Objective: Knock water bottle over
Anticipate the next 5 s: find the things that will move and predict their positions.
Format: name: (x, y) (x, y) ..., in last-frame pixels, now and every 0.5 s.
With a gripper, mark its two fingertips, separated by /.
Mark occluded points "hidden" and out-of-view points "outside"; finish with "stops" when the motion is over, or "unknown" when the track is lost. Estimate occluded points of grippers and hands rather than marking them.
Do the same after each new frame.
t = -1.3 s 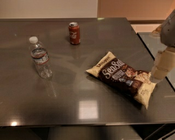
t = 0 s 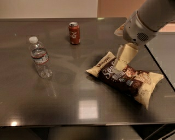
clear plastic water bottle: (41, 58) (41, 58) (41, 58) (41, 58) (41, 58) (41, 58) (41, 57) (41, 55) (46, 48) (58, 44) (67, 47)
robot gripper: (115, 71)/(115, 33) (98, 71)/(99, 34) (80, 71)/(84, 35) (65, 69)/(71, 35) (51, 69)/(59, 37) (41, 68)/(50, 40) (37, 64)/(45, 43) (34, 60)/(40, 47) (37, 51)/(43, 41) (51, 49)/(55, 38) (63, 54)/(64, 42)

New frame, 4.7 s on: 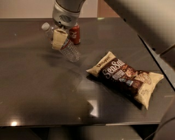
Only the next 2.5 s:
clear plastic water bottle: (62, 43) (68, 50) (70, 56) (69, 58) (68, 60) (68, 62)
robot gripper: (56, 48)/(59, 37) (64, 56)/(64, 45) (66, 63)/(66, 51) (66, 66)/(65, 55) (66, 70)/(64, 58) (65, 72)/(63, 60)

